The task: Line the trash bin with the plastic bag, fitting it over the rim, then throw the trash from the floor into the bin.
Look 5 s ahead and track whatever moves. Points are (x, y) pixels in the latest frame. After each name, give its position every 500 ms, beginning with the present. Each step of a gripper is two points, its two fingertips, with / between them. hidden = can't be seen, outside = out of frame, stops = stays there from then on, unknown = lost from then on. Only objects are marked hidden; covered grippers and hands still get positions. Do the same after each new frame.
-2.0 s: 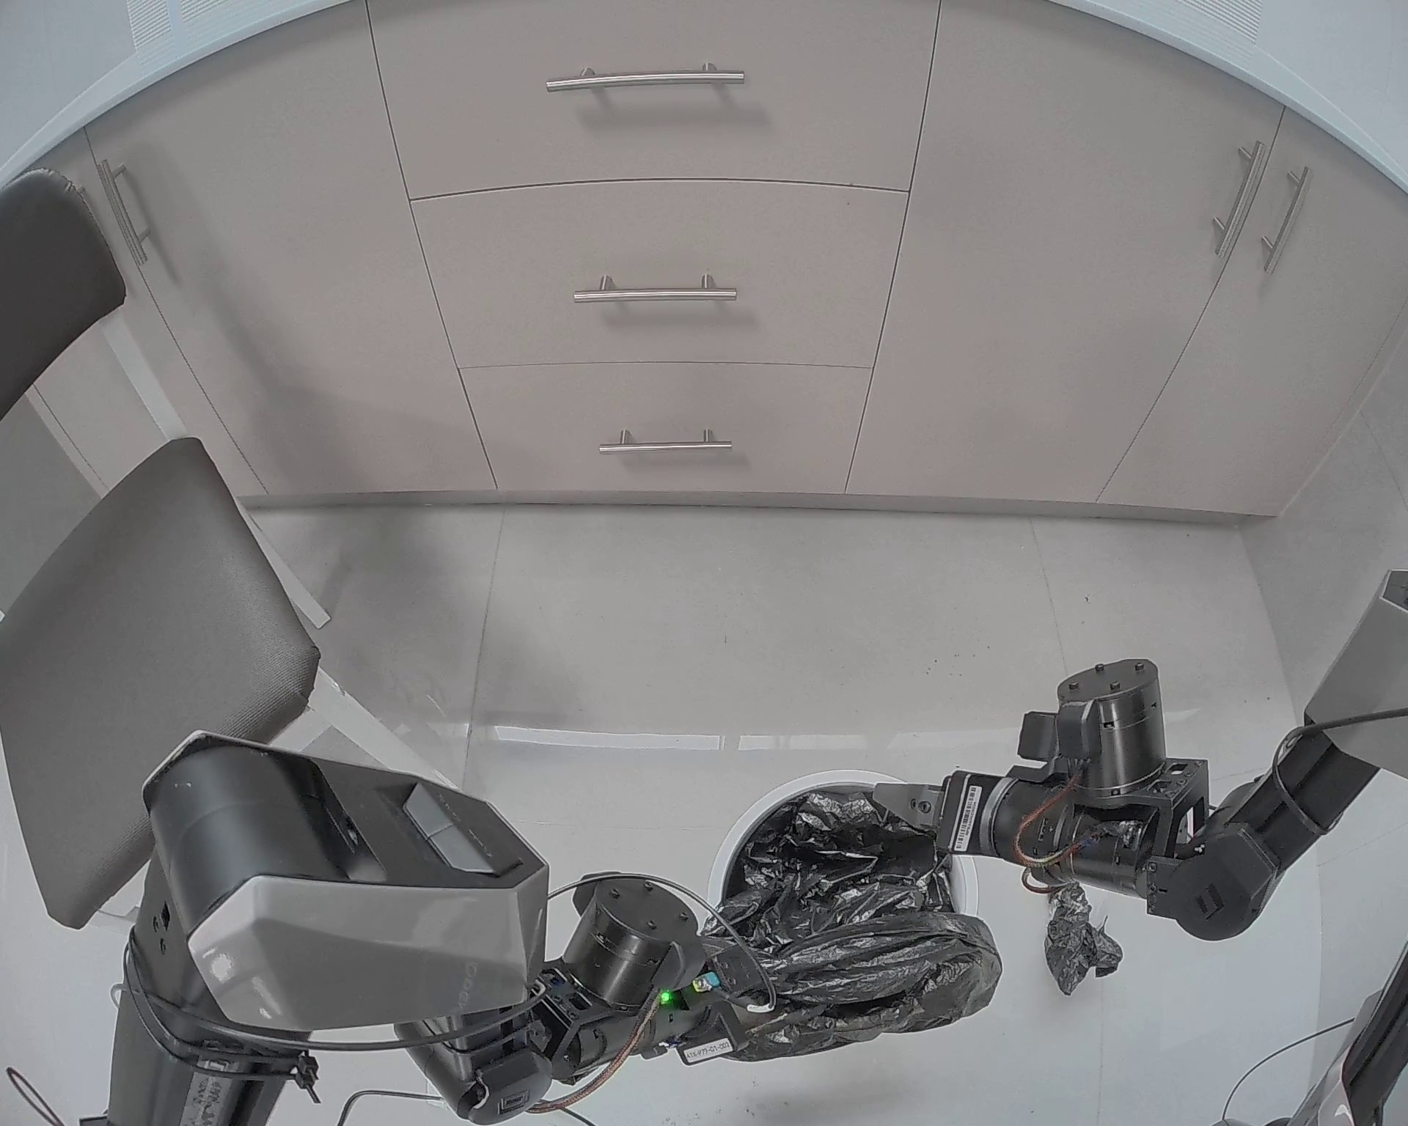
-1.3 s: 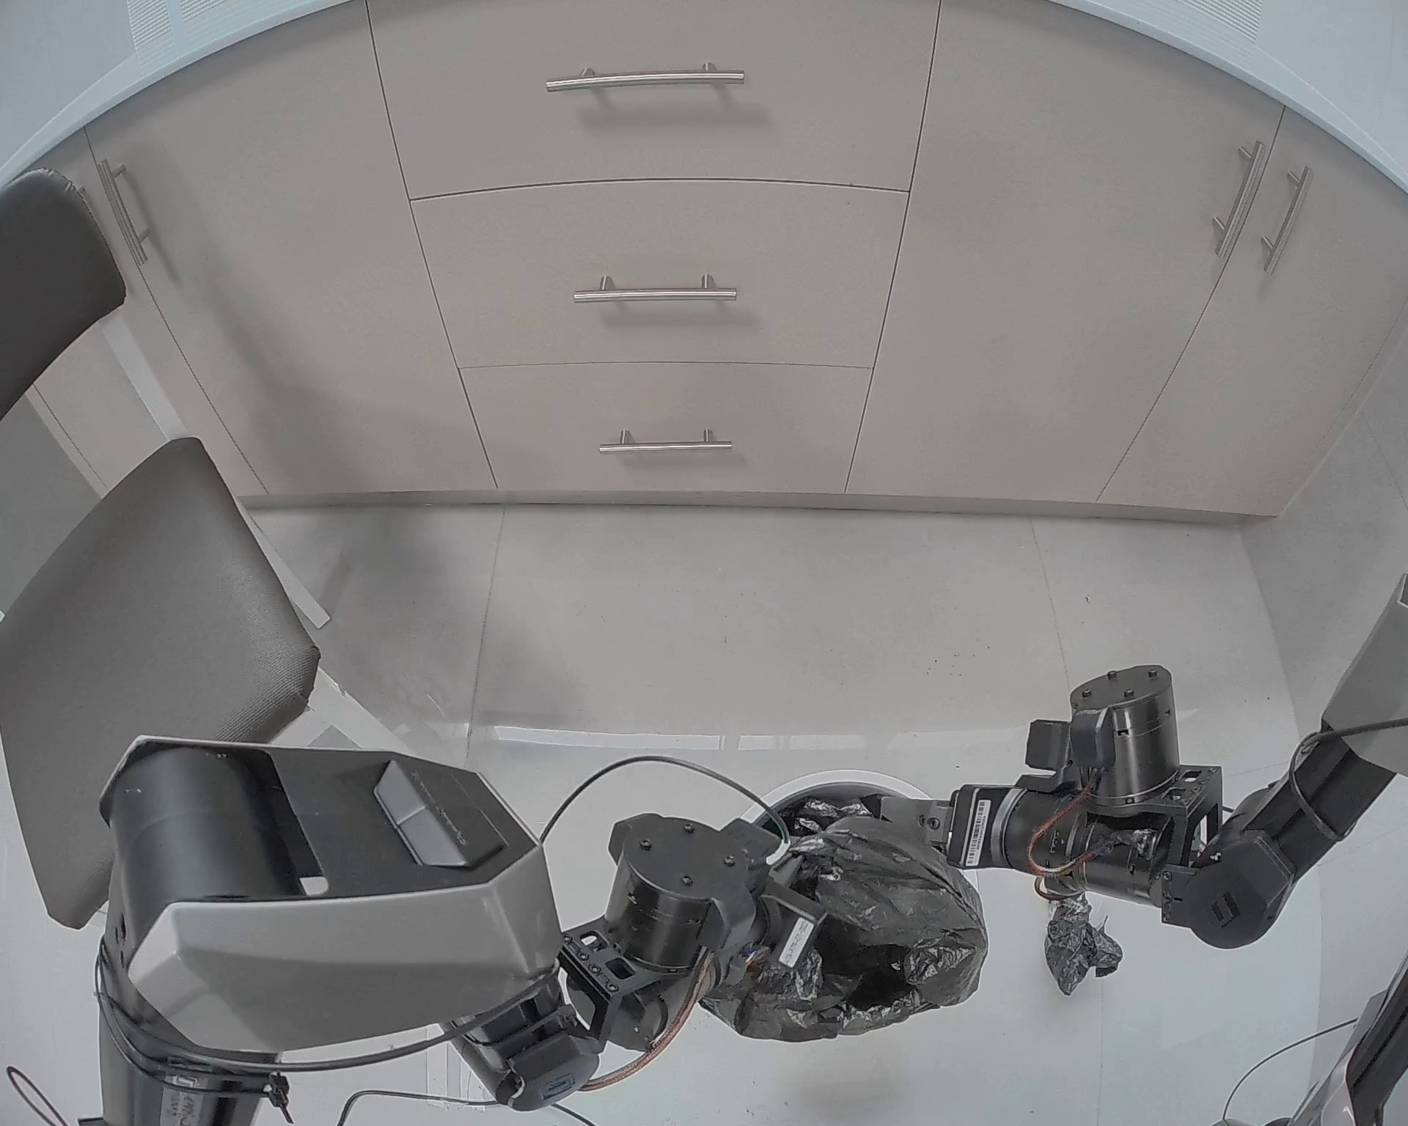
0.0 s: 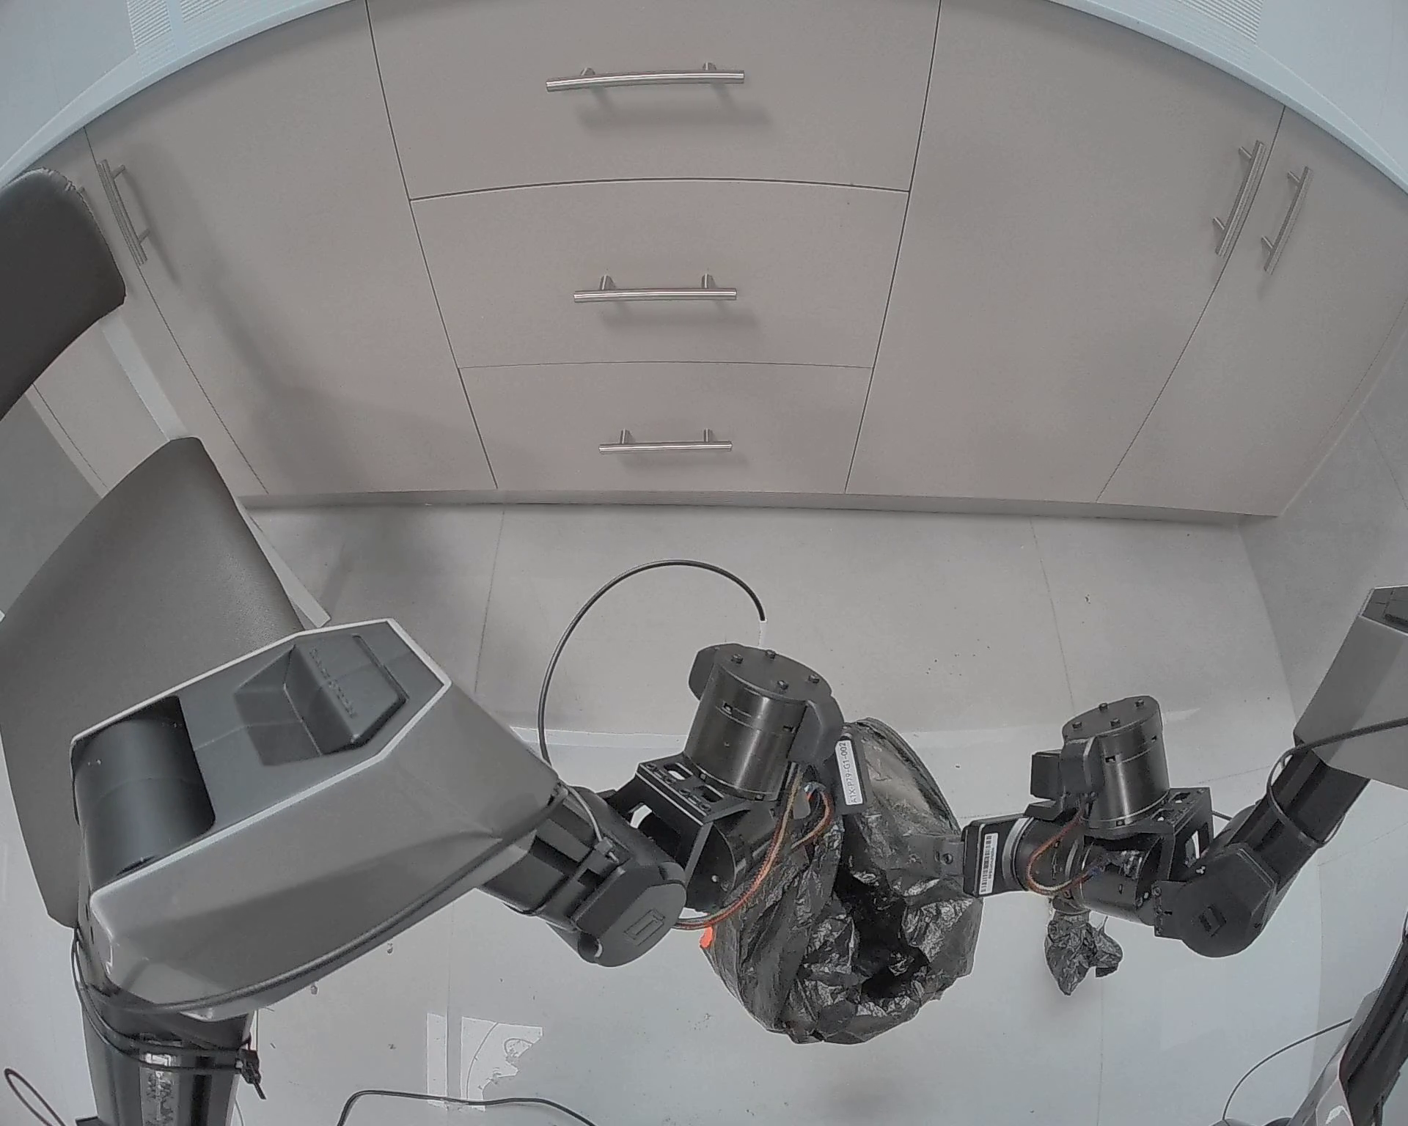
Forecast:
robot's left gripper: (825, 749)/(830, 749) (795, 741)/(801, 740) (801, 747)/(806, 747) (768, 761)/(773, 762) (738, 765)/(809, 772) (683, 758)/(788, 773) (657, 765)/(760, 777) (641, 776)/(741, 788) (628, 797)/(725, 811) (616, 811)/(713, 829) (590, 828)/(687, 849)
robot's right gripper: (917, 832)/(1016, 818) (899, 821)/(996, 808) (910, 791)/(1001, 787) (912, 756)/(1002, 757) (912, 749)/(1001, 752) (910, 748)/(999, 750) (901, 751)/(990, 753) (879, 766)/(969, 764) (877, 767)/(967, 766) (878, 772)/(967, 770) (888, 801)/(979, 795)

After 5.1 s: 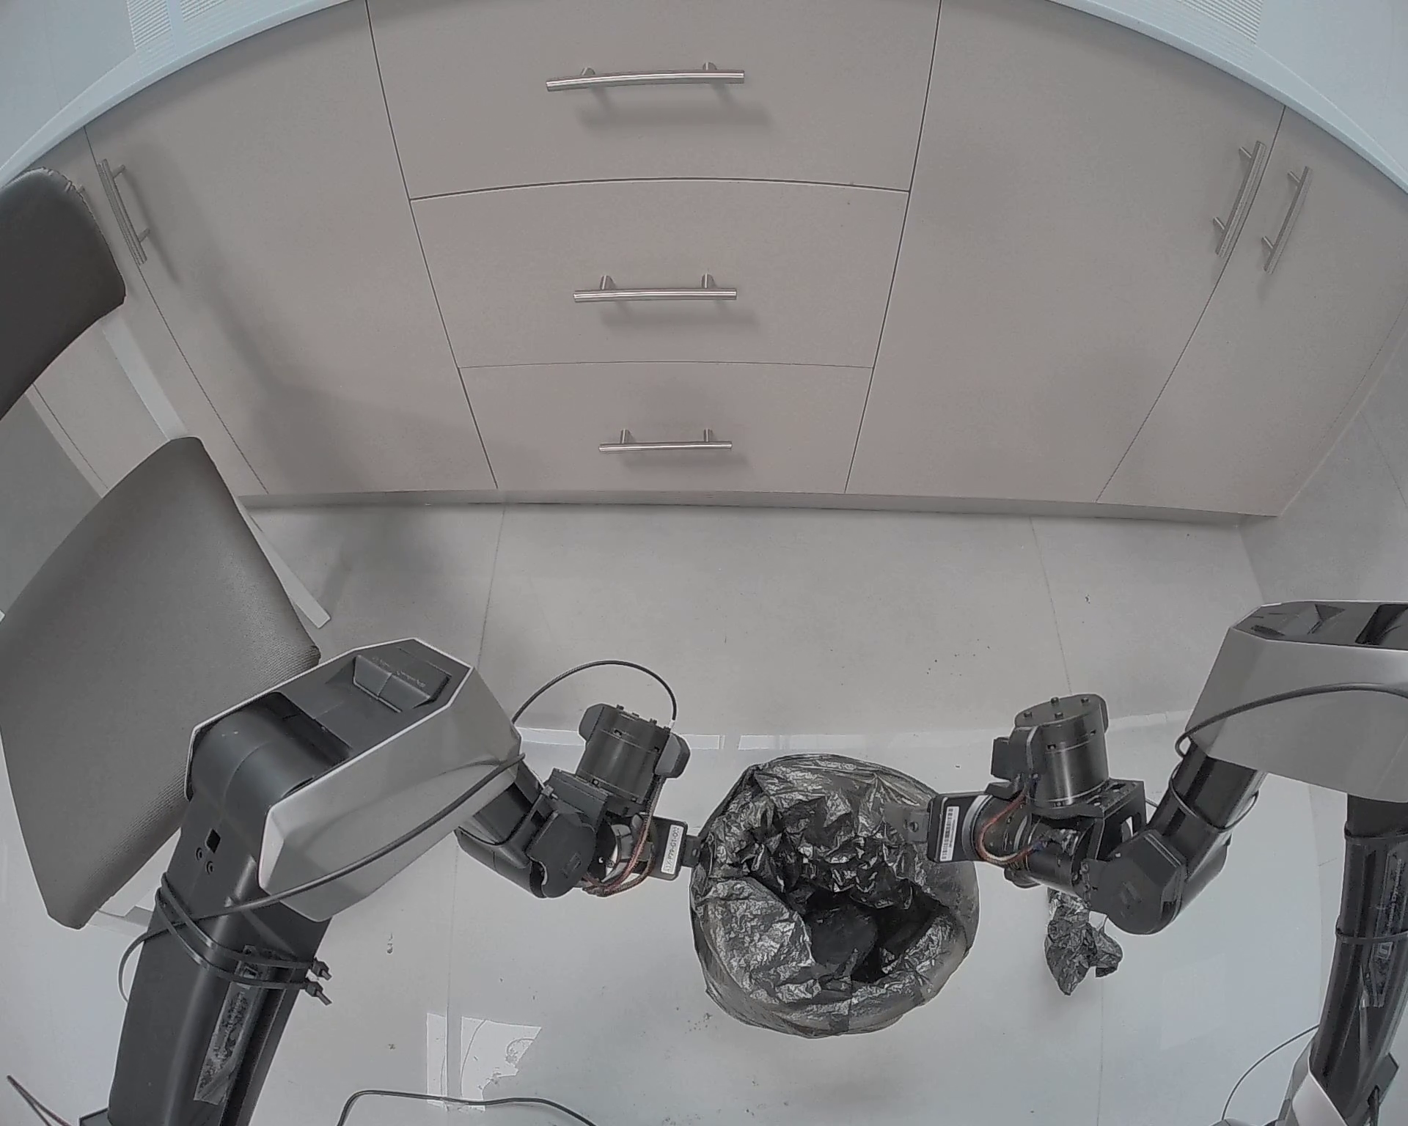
robot's left gripper: (592, 826)/(689, 848) (595, 824)/(692, 845) (595, 824)/(692, 846) (598, 817)/(696, 838) (604, 819)/(703, 840) (603, 819)/(702, 841) (602, 824)/(700, 843) (615, 825)/(726, 822) (495, 719)/(634, 717) (208, 623)/(340, 614) outside/(26, 743)
robot's right gripper: (892, 806)/(984, 799) (917, 853)/(1006, 846) (912, 857)/(996, 852) (920, 838)/(1004, 833) (923, 848)/(1007, 842) (933, 875)/(1015, 869) (939, 885)/(1022, 878) (969, 836)/(1054, 829) (1053, 768)/(1134, 772) (1107, 689)/(1186, 711) (1123, 618)/(1198, 651)

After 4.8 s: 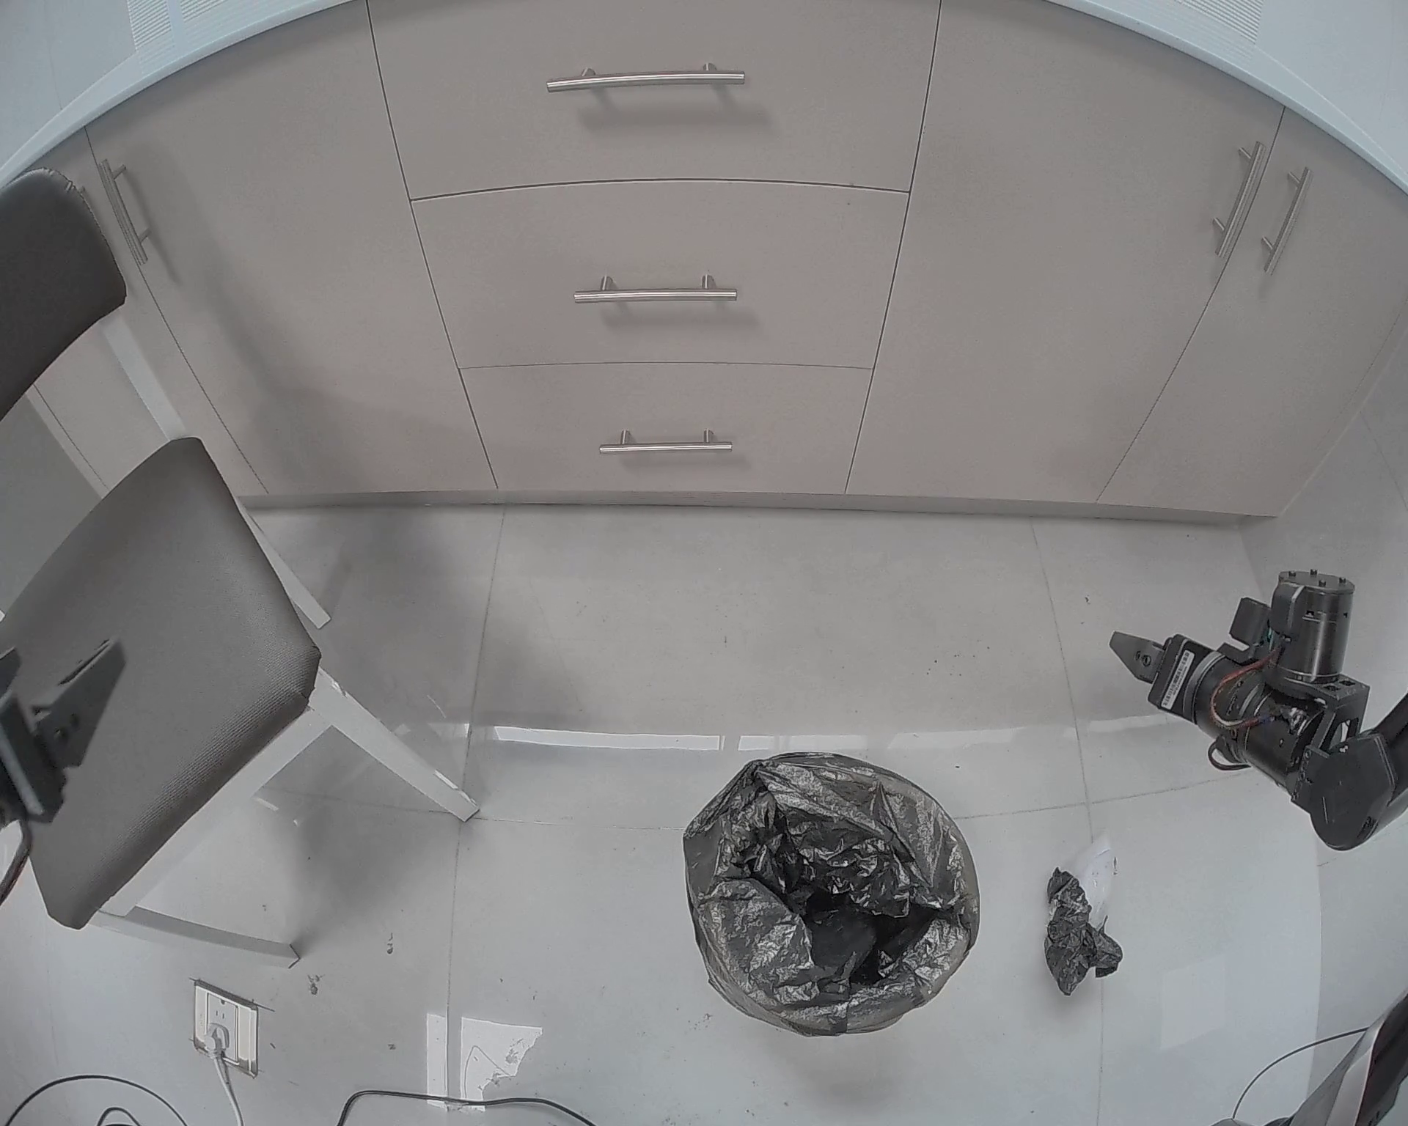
crumpled black and white trash: (1080, 917) (1080, 917) (1080, 917) (1080, 917) (1080, 917) (1080, 917) (1095, 939) stops
robot's left gripper: (18, 665)/(115, 656) outside/(5, 858) outside/(66, 917) (52, 947)/(144, 978) (50, 945)/(144, 979) (57, 947)/(150, 982) stops
robot's right gripper: (1121, 634)/(1197, 665) (1125, 608)/(1200, 644) (1109, 597)/(1184, 632) (1066, 604)/(1138, 633) (1054, 607)/(1122, 633) (1031, 687)/(1096, 709) (1026, 890)/(1095, 898) (1018, 855)/(1084, 863) (1030, 888)/(1099, 875) (1031, 878)/(1098, 855) (1041, 855)/(1107, 824)

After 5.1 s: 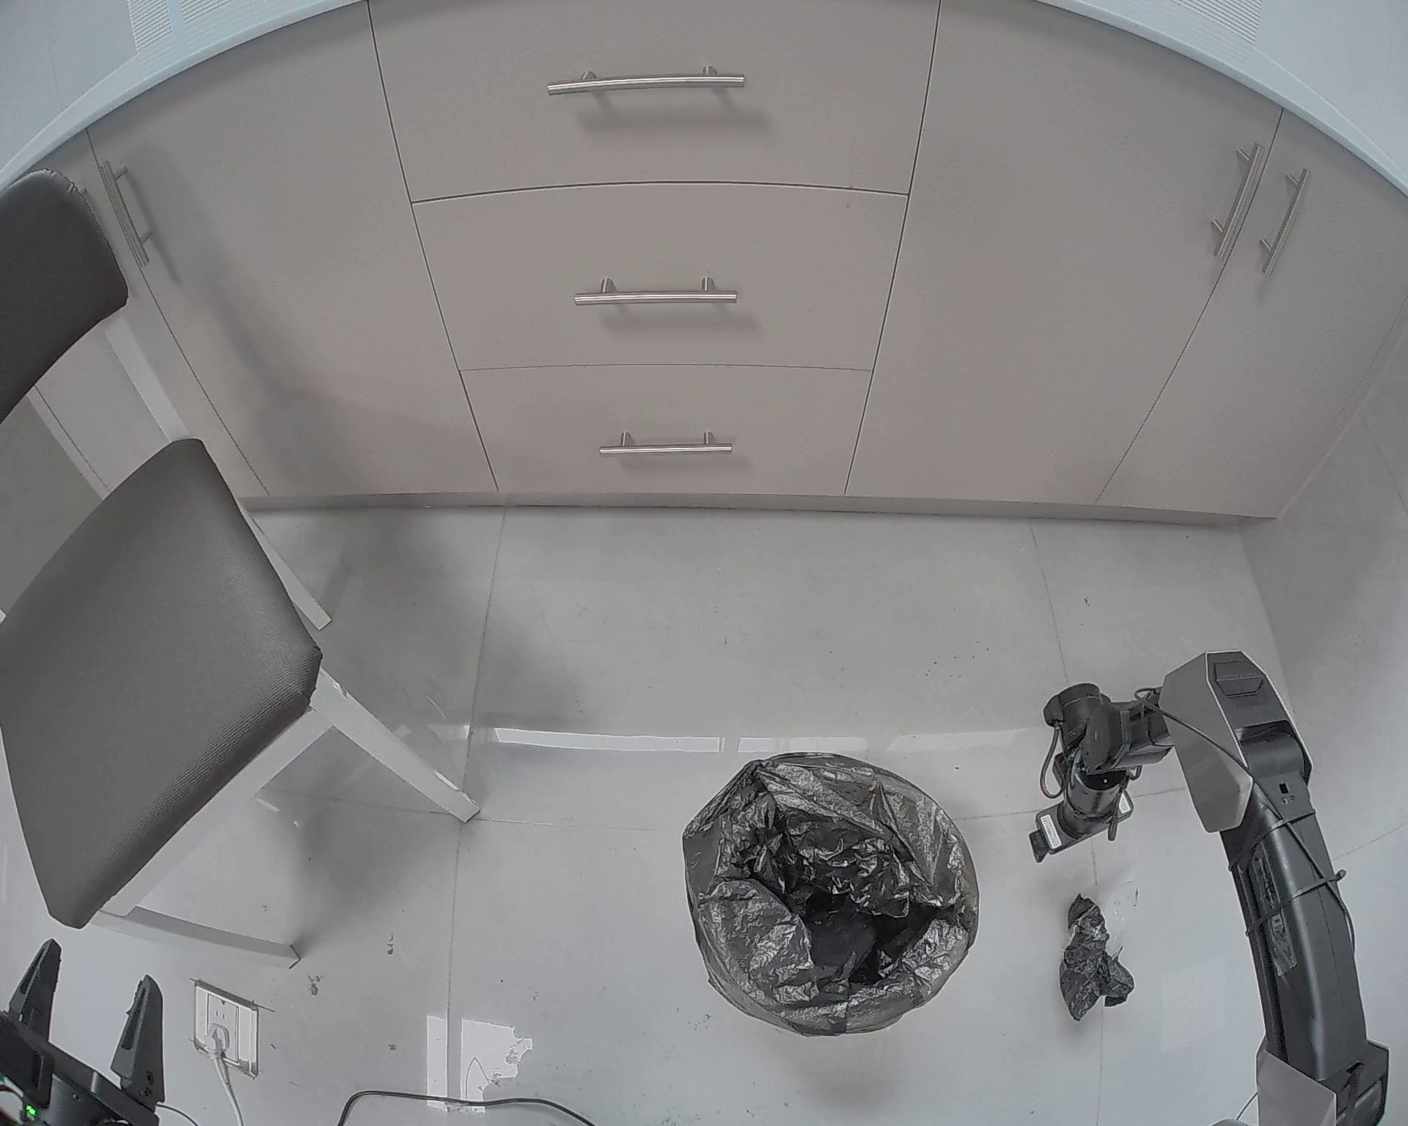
crumpled black and white trash: (1098, 943) (1098, 943) (1098, 943) (1098, 943) (1102, 944) (1123, 937) (1151, 884) (1181, 814) (1133, 776) (1030, 792) (959, 820)
robot's right gripper: (1047, 853)/(1113, 822) (1076, 868)/(1141, 839) (1076, 904)/(1140, 874) (1076, 909)/(1141, 879) (1087, 903)/(1126, 885) (1105, 901)/(1109, 899) (1129, 837)/(1132, 835) (1158, 743)/(1162, 741) (1097, 694)/(1102, 691) (982, 696)/(988, 693) (864, 719)/(870, 715)

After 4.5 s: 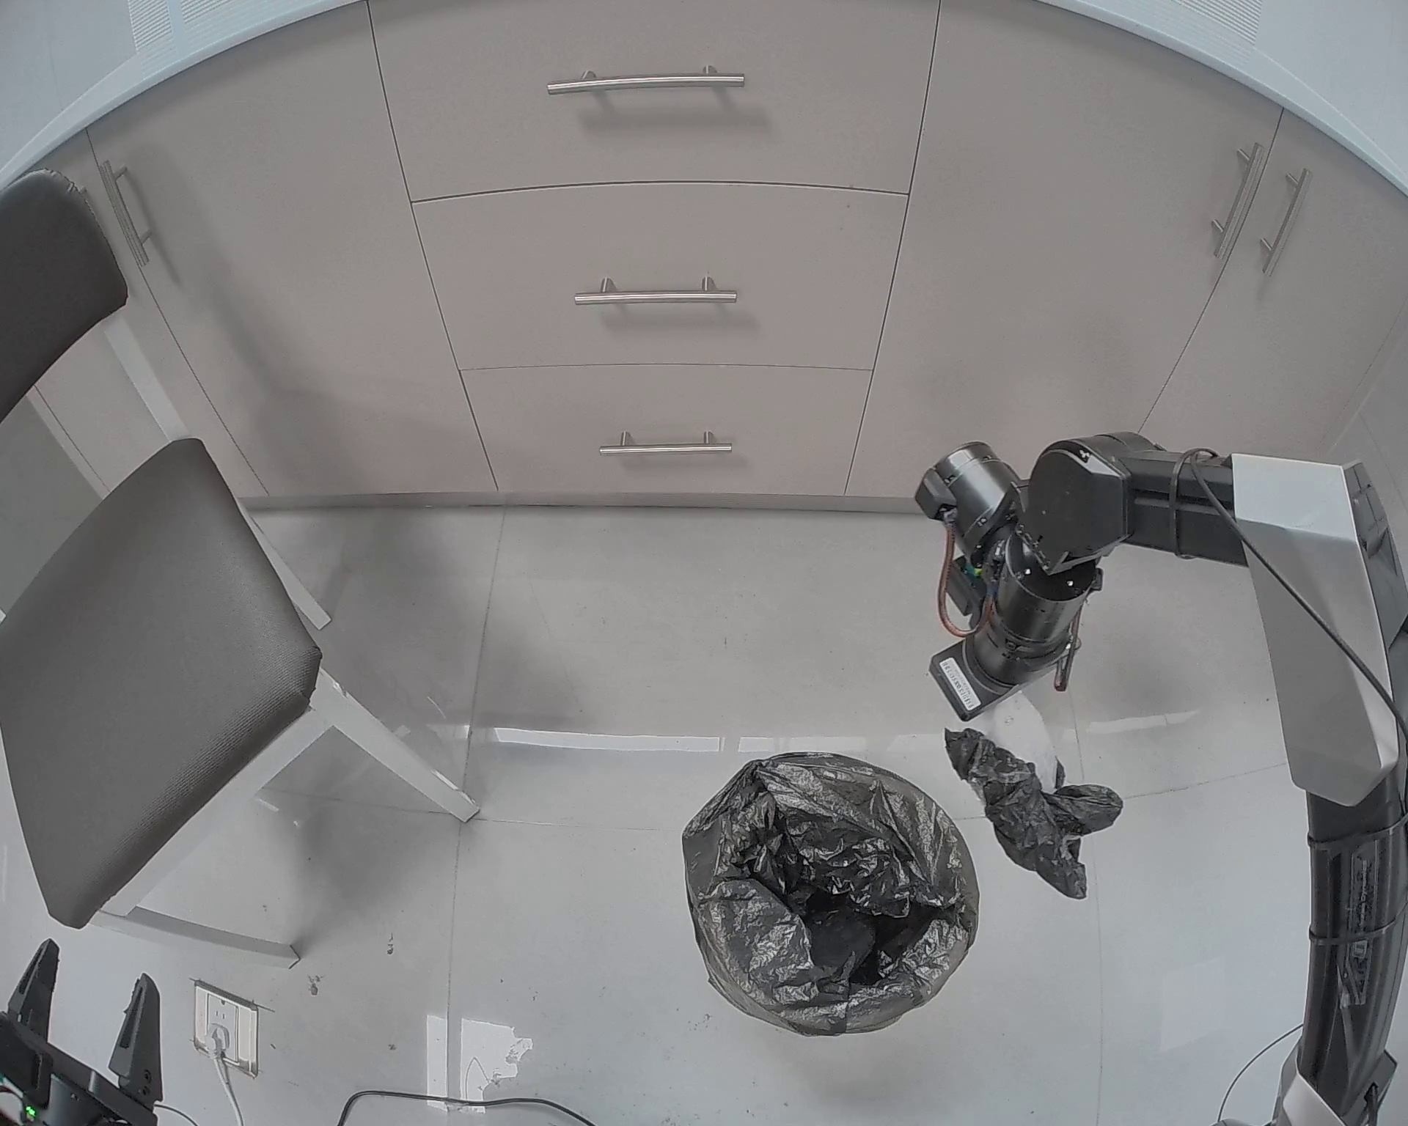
crumpled black and white trash: (1030, 792) (959, 820) (888, 848) (824, 875) (818, 884) stops
robot's right gripper: (982, 696)/(988, 693) (864, 719)/(870, 715) (809, 753)/(815, 749) (747, 788)/(853, 719) (778, 782)/(822, 753) (801, 809)/(805, 806) (800, 865)/(804, 862) (799, 873)/(803, 870) (816, 879)/(819, 877) (795, 816)/(799, 813) (805, 679)/(809, 675)

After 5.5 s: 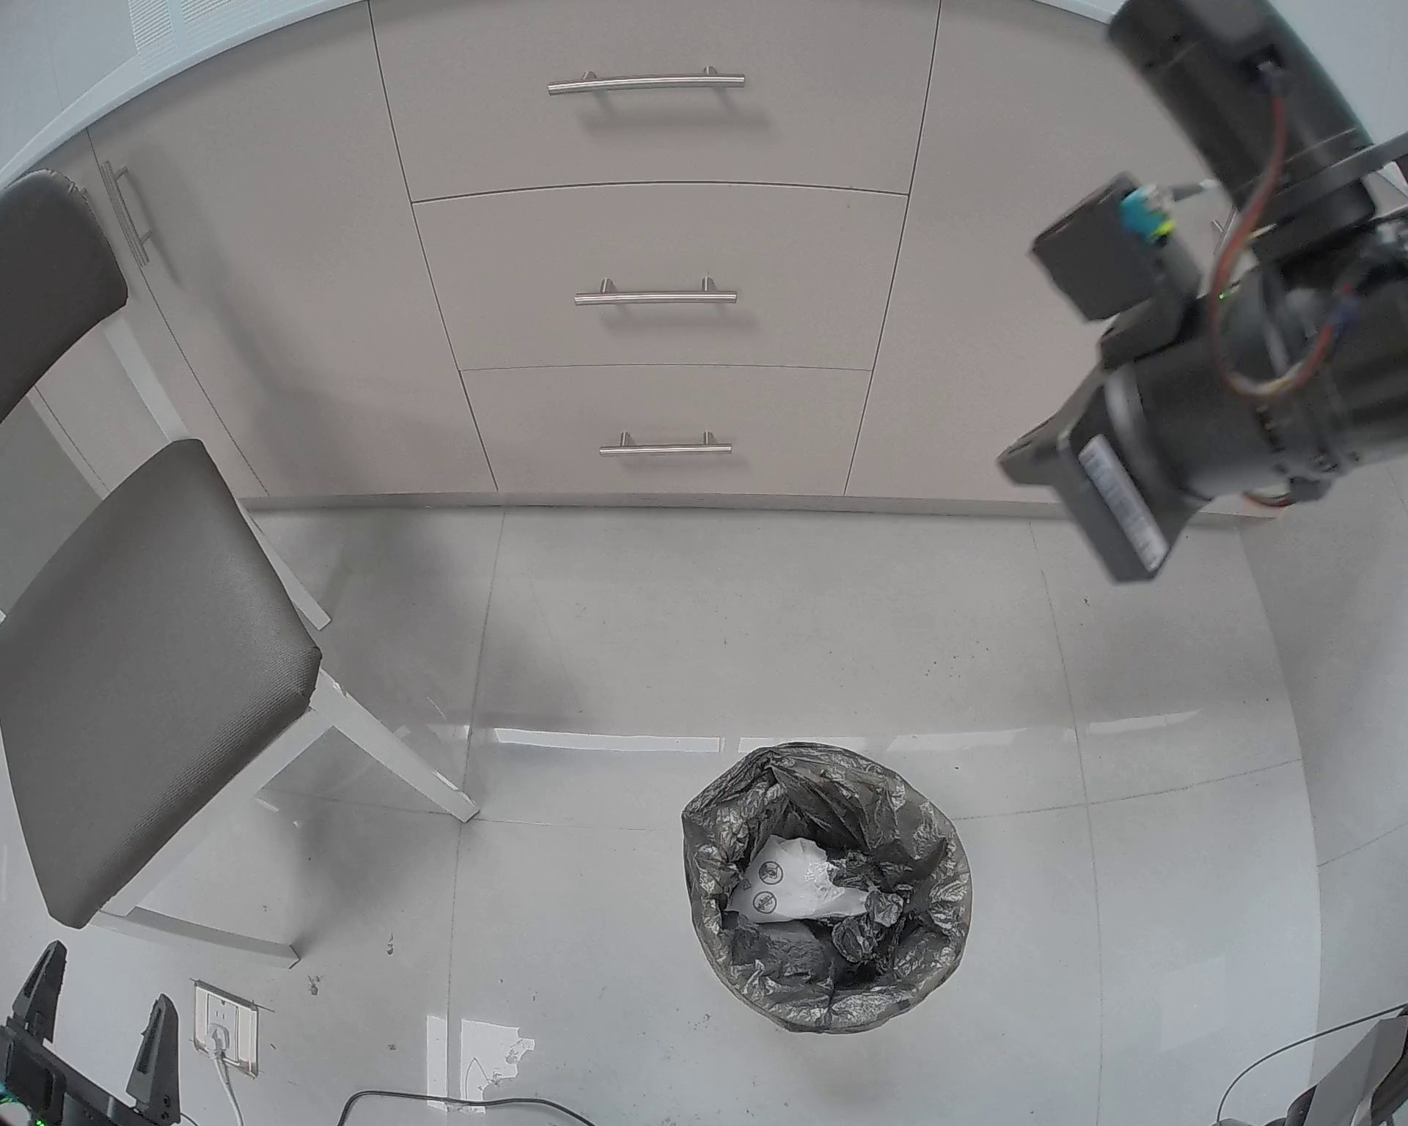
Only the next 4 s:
robot's right gripper: (1014, 451)/(1019, 445) (1312, 344)/(1315, 341) outside outside outside outside (1371, 915)/(1374, 912) (1356, 926)/(1359, 924) (1354, 931)/(1357, 929)

